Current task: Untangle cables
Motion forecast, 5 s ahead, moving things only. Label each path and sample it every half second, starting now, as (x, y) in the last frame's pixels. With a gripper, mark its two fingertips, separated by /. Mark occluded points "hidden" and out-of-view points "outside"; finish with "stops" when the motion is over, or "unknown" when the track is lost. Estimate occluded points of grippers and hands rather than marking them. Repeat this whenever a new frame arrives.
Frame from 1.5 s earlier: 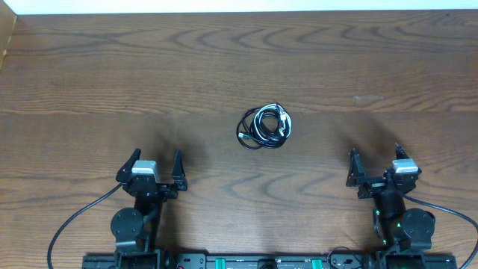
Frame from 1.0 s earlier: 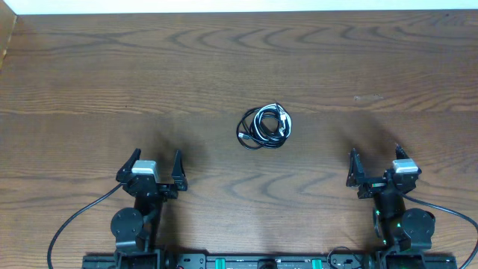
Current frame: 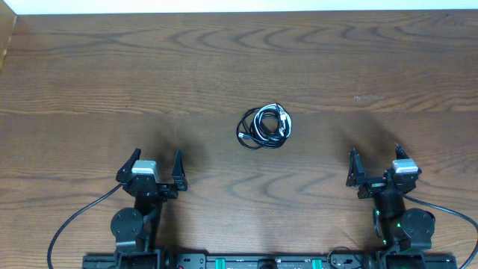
right gripper: (353, 148)/(397, 144) (353, 148)/(397, 144) (353, 148)/(397, 144) (353, 148)/(397, 144) (353, 147)/(398, 144) (345, 150)/(388, 134) (355, 141)/(405, 126) (320, 136)/(332, 131) (302, 134)/(321, 131) (285, 132)/(310, 130) (267, 130)/(299, 130)

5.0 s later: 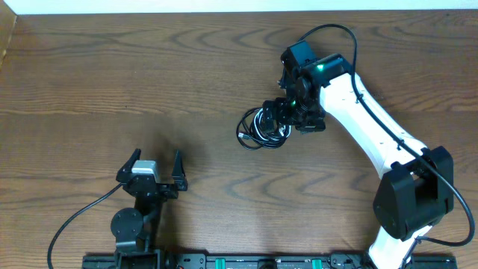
black cable with silver plug: (262, 129) (262, 129) (262, 129) (262, 129) (262, 129) (262, 129) (262, 129) (254, 130) (259, 124) (271, 115) (271, 99)
thin black cable: (270, 127) (270, 127) (270, 127) (270, 127) (270, 127) (270, 127) (270, 127) (262, 129) (263, 121) (269, 108) (269, 97)
white cable: (273, 122) (273, 122) (273, 122) (273, 122) (273, 122) (273, 122) (273, 123) (265, 123) (263, 111) (265, 95) (266, 94)
left gripper: (138, 149)/(178, 149) (150, 153)/(186, 153) (163, 156)/(193, 157) (171, 159)/(197, 161) (165, 167)/(193, 165) (160, 179)/(193, 166) (159, 182)/(193, 166) stops
right gripper: (267, 130)/(299, 131) (265, 132)/(296, 133) (262, 133)/(293, 136) (262, 133)/(292, 136) (270, 127)/(292, 127) (268, 127)/(281, 126) (262, 129)/(270, 128) (257, 119)/(263, 118) (263, 93)/(270, 93) (273, 64)/(280, 64) (263, 44)/(272, 45)

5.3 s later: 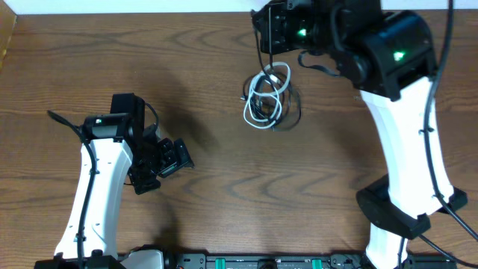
black cable with silver plug: (271, 91) (267, 101) (269, 60) (306, 138) (248, 45) (276, 66) (254, 76) (279, 148) (282, 152) (291, 154) (300, 156)
thin black cable: (270, 91) (273, 101) (273, 58) (306, 140) (246, 42) (284, 72) (258, 75) (285, 137) (290, 139) (300, 142) (310, 145)
white cable: (267, 94) (276, 101) (274, 52) (305, 144) (234, 40) (282, 72) (255, 81) (291, 142) (291, 139) (300, 144) (309, 149)
right gripper: (258, 34)/(267, 34) (288, 64)/(297, 64) (330, 9)/(335, 15) (276, 55)/(282, 57) (315, 6)/(320, 10) (274, 63)/(282, 63) (285, 11)/(289, 19) (301, 63)/(307, 63) (273, 70)/(317, 69) (289, 70)/(332, 68) (305, 70)/(347, 67)

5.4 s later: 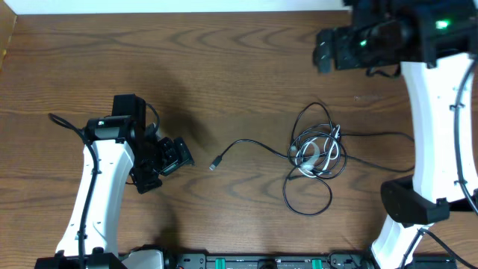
black cable with silver plug: (308, 157) (308, 157) (308, 157) (309, 156) (310, 155) (308, 154) (311, 136) (307, 123) (296, 121) (285, 120) (281, 120)
thin black cable: (318, 148) (318, 148) (319, 148) (320, 147) (322, 146) (318, 145) (329, 119) (336, 106) (333, 115) (330, 124) (327, 129)
white cable: (317, 153) (317, 154) (317, 155) (320, 153) (323, 151) (318, 151) (324, 127) (324, 116) (315, 123) (307, 130) (303, 133)
right gripper: (318, 70)/(358, 66) (319, 112)/(356, 109) (321, 143)/(356, 142) (328, 134)/(364, 133) (334, 124)/(373, 124) (337, 139)/(356, 139) (336, 107)/(344, 108) (336, 75)/(345, 77) (338, 69)/(347, 71) (340, 62)/(349, 65) (324, 77)/(358, 78)

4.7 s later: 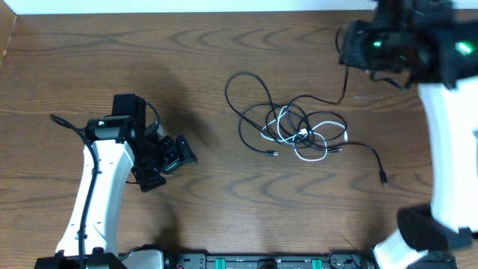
black cable with silver plug: (281, 120) (281, 121) (281, 121) (281, 121) (281, 121) (281, 121) (281, 121) (281, 121) (265, 114) (265, 113) (284, 120)
thin black cable: (329, 127) (326, 130) (326, 132) (326, 132) (326, 132) (325, 133) (323, 133) (323, 132) (313, 104) (320, 82) (342, 75)
white cable: (303, 133) (303, 133) (303, 133) (303, 133) (303, 133) (302, 133) (301, 133) (300, 133) (289, 119) (292, 116) (308, 126)
right gripper: (341, 60)/(350, 63) (312, 89)/(363, 89) (306, 99)/(353, 93) (304, 121)/(334, 117) (299, 131)/(315, 130) (296, 129)/(307, 129) (295, 128)/(303, 127) (294, 126)/(301, 125) (302, 84)/(309, 85) (323, 44)/(330, 46) (347, 24)/(354, 25)

